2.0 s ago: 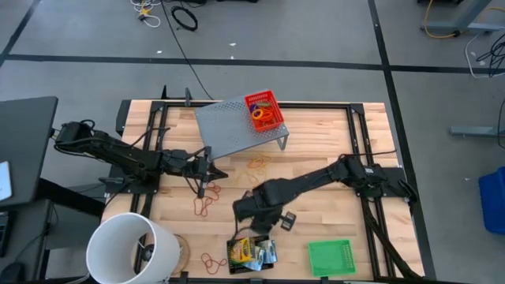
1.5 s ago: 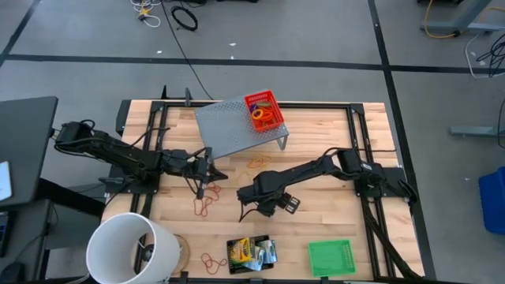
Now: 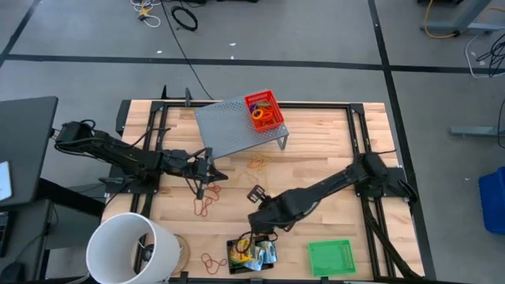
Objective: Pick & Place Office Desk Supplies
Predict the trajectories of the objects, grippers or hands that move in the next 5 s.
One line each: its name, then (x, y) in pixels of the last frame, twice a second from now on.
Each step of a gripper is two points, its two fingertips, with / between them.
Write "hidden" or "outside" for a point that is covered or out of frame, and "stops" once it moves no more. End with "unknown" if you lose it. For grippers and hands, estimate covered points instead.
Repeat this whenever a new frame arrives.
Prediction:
robot's left gripper: (228, 178)/(228, 178) (228, 178)/(228, 178) (229, 178)/(229, 178) (229, 177)/(229, 177) (229, 176)/(229, 176) (229, 176)/(229, 176) (229, 177)/(229, 177) (229, 179)/(229, 179) (221, 179)/(221, 179) (210, 173)/(210, 173) (198, 169)/(198, 169)
robot's right gripper: (263, 207)/(263, 207) (250, 259)/(250, 259) (245, 266)/(245, 266) (244, 263)/(244, 263) (245, 257)/(245, 257) (245, 255)/(243, 254) (247, 258)/(241, 257) (247, 253)/(241, 250) (254, 252)/(247, 249) (258, 245)/(251, 240) (277, 222)/(274, 218)

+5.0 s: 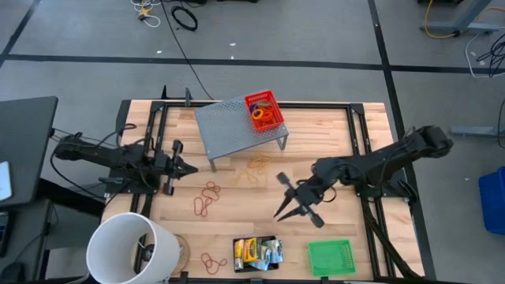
robot's right gripper: (277, 222)/(274, 218) (290, 207)/(289, 204) (286, 191)/(286, 187) (285, 176)/(286, 173) (285, 176)/(286, 172) (285, 176)/(286, 172) (280, 189)/(279, 185) (265, 220)/(263, 218) (269, 238)/(269, 238) (273, 275)/(273, 275) (267, 282)/(267, 282)

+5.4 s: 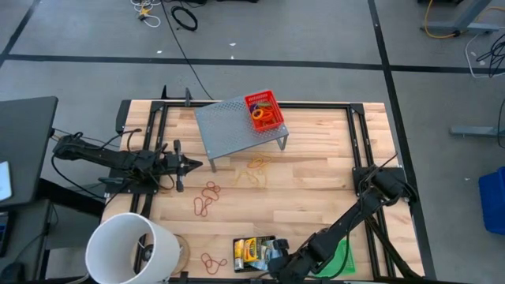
yellow glue stick: (238, 255) (237, 255) (236, 254) (238, 252) (237, 252) (237, 252) (236, 250) (236, 243) stops
black basket of stationery: (256, 254) (249, 247) (242, 240) (241, 236) (241, 236) (241, 235) (240, 231) (238, 226) stops
robot's right gripper: (272, 276)/(272, 276) (272, 253)/(272, 253) (260, 225)/(260, 225) (259, 239)/(259, 239) (248, 271)/(246, 265) (245, 267)/(243, 261) (246, 252)/(244, 248) (247, 246)/(245, 240) (246, 248)/(243, 240) (246, 252)/(243, 244) (246, 250)/(242, 239)

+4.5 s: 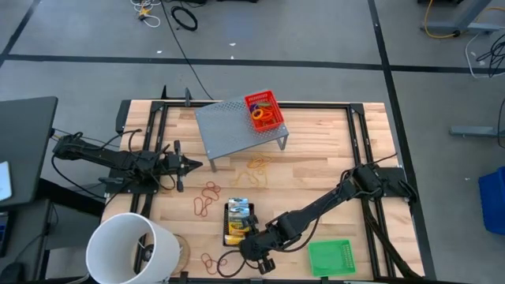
yellow glue stick: (238, 240) (238, 240) (238, 240) (237, 239) (237, 239) (236, 238) (237, 230) (238, 218) (239, 205) (234, 185) (234, 159)
black basket of stationery: (239, 224) (239, 224) (239, 224) (238, 224) (236, 223) (234, 223) (235, 215) (236, 202) (238, 189) (232, 168) (231, 143)
robot's right gripper: (246, 252)/(243, 244) (246, 250)/(242, 239) (248, 256)/(244, 246) (249, 253)/(246, 244) (248, 251)/(245, 242) (245, 241)/(245, 240) (246, 236)/(246, 235) (245, 222)/(245, 222) (248, 208)/(248, 208) (245, 187)/(245, 186) (244, 161)/(244, 160)

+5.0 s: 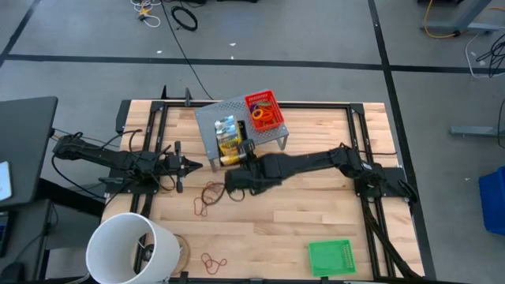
yellow glue stick: (234, 159) (234, 145) (236, 140) (237, 135) (238, 136) hidden hidden hidden (238, 136) stops
black basket of stationery: (231, 143) (231, 130) (234, 126) stops
robot's right gripper: (244, 161)/(244, 160) (244, 147)/(244, 146) (243, 144)/(242, 138) (244, 138)/(243, 131) (238, 156)/(236, 151) (221, 142)/(221, 142) (220, 140)/(220, 140) (234, 180)/(234, 180) (276, 231)/(276, 231) (253, 245)/(253, 245) (221, 218)/(221, 218)

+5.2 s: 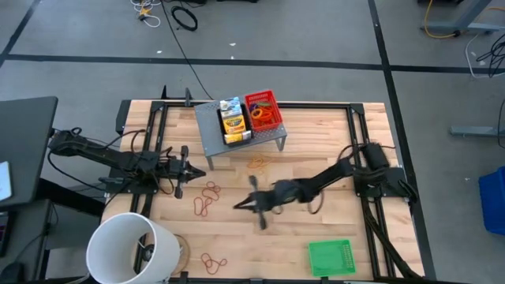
robot's left gripper: (207, 173)/(206, 174) (207, 168)/(207, 168) (207, 159)/(207, 160) stops
robot's right gripper: (233, 209)/(233, 209) (288, 187)/(288, 187) (301, 185)/(301, 185) (300, 189)/(300, 189) (296, 191)/(296, 190) (277, 184)/(277, 180) (269, 173)/(266, 164) (265, 170)/(264, 169) (268, 179)/(268, 179) (290, 201)/(290, 201) (319, 226)/(319, 226)

